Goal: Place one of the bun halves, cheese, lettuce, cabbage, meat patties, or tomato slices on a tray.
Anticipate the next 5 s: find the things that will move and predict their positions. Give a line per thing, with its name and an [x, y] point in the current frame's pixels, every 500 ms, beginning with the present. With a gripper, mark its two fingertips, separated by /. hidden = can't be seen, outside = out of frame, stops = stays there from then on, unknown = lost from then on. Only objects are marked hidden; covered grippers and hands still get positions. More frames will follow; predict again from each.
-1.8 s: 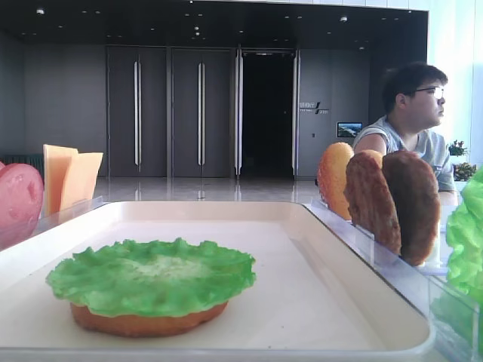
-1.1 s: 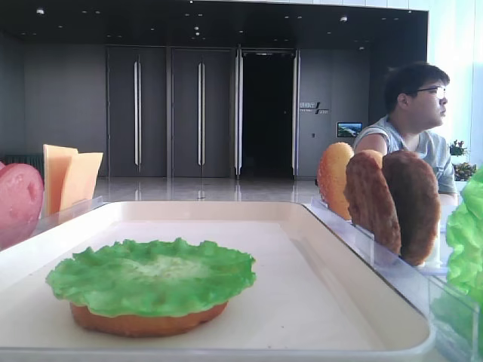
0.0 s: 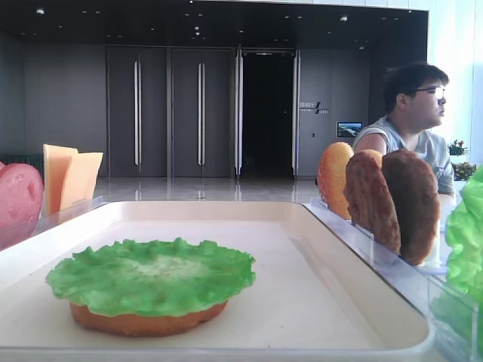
red tomato slice: [16, 205] [16, 205] [16, 205] [16, 205] [16, 205] [16, 205] [15, 205] [17, 198] [37, 168] [22, 98] hidden
black robot gripper: outside outside [17, 84]/[0, 89] [41, 91]/[0, 97] [44, 152]/[2, 157] [33, 166]/[2, 169] [22, 180]/[2, 181] [20, 181]/[7, 181] [44, 147]/[30, 147] [24, 72]/[11, 74] outside

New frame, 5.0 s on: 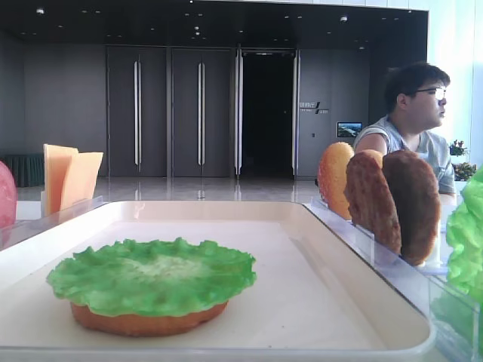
red tomato slice: hidden [133, 104] [194, 145] [206, 199] [203, 223] [159, 228] [140, 245] [131, 265] stops
green lettuce leaf: [152, 277] [152, 277] [152, 277] [152, 277] [152, 278] [135, 276] stops
brown bun half: [149, 308] [149, 308] [149, 308] [149, 308] [148, 308] [131, 305] stops
black robot gripper: outside [122, 69]/[102, 81] [180, 114]/[163, 127] [191, 169]/[175, 185] [188, 194]/[171, 210] [148, 194]/[129, 215] [153, 179]/[80, 250] [53, 113]/[0, 155] outside outside outside

